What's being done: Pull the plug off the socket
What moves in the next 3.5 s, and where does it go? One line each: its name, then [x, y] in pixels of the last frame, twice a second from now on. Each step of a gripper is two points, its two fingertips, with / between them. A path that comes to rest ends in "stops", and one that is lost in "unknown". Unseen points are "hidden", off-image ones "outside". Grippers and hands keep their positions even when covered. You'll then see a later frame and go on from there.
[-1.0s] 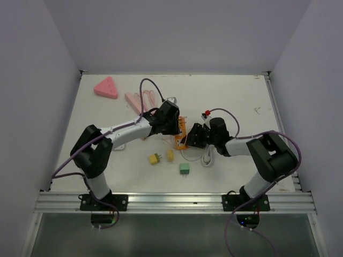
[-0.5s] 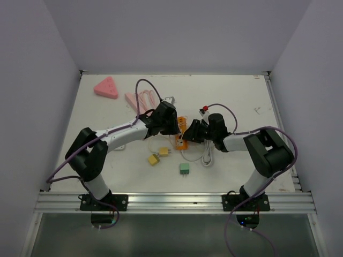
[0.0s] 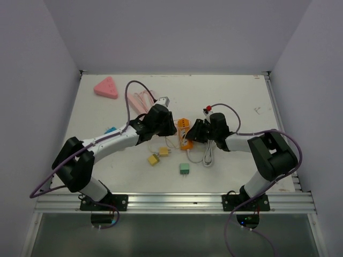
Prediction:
orange power strip: [185, 134] [197, 130] [204, 126] stops
salmon pink charger plug: [173, 128] hidden hidden [141, 143] stops
bundled white cord: [208, 150] [218, 149] [221, 148] stops
robot's left gripper: [171, 130]/[176, 130] [149, 133]/[154, 132] [133, 141]/[137, 139] [130, 140]/[140, 136] [118, 132]/[135, 125] [71, 110]/[94, 101] [21, 136]/[45, 121] [26, 143]/[47, 127]
robot's right gripper: [184, 136]/[188, 137] [196, 133]/[200, 134] [203, 126]/[207, 128] [207, 126]/[219, 132] [215, 119]/[232, 124] [245, 101]/[267, 106] [267, 114]/[292, 119] [267, 116]/[292, 120]

